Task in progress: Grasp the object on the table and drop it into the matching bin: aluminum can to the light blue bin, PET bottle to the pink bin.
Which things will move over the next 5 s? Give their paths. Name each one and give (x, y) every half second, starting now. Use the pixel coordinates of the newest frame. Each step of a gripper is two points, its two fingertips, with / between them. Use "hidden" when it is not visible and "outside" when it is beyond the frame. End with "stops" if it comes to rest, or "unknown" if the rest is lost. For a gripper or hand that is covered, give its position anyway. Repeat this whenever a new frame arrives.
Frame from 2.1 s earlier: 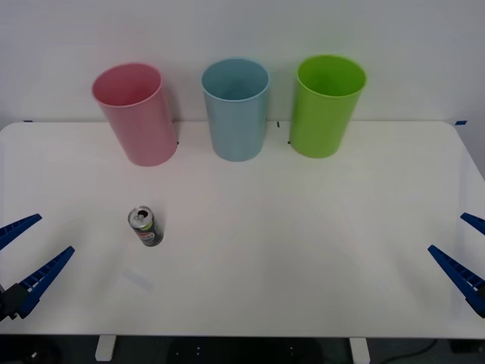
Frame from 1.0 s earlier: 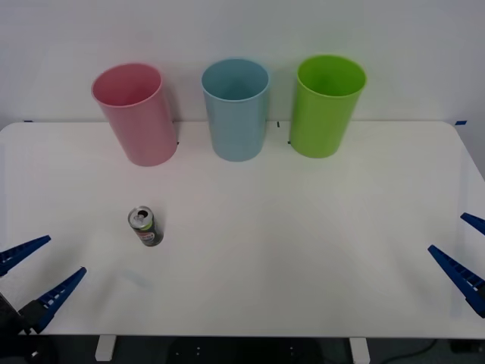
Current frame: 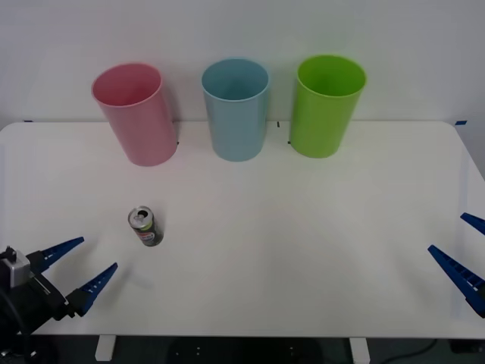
black aluminum soda can: (145, 226) (145, 226) (145, 226) (145, 226) (145, 226) (145, 226) (145, 226) (145, 222) (151, 206) (147, 172) (155, 131)
robot's left gripper: (114, 265)/(83, 241) (129, 258)/(97, 235) (148, 248)/(115, 227) (161, 240)/(129, 220) (170, 230)/(138, 210) (175, 228)/(143, 208) (166, 223)/(151, 213) (156, 217)/(153, 216) (164, 204)/(162, 202) (159, 166)/(157, 164) (169, 127)/(166, 126)

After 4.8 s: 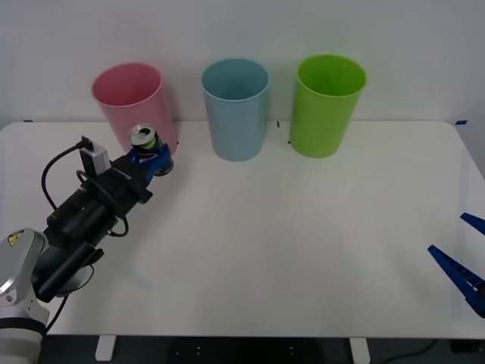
black aluminum soda can: (152, 150) (161, 103) (179, 55) (204, 27) (228, 23) hidden hidden hidden hidden hidden hidden
robot's left gripper: (164, 144)/(161, 143) (174, 98)/(172, 97) (188, 46)/(185, 46) (215, 22)/(212, 22) (238, 20)/(234, 20) (245, 26)/(242, 25) (258, 27)/(230, 25) (267, 28)/(223, 25) (262, 22)/(219, 23) (226, 39)/(185, 39) (183, 67)/(144, 64)

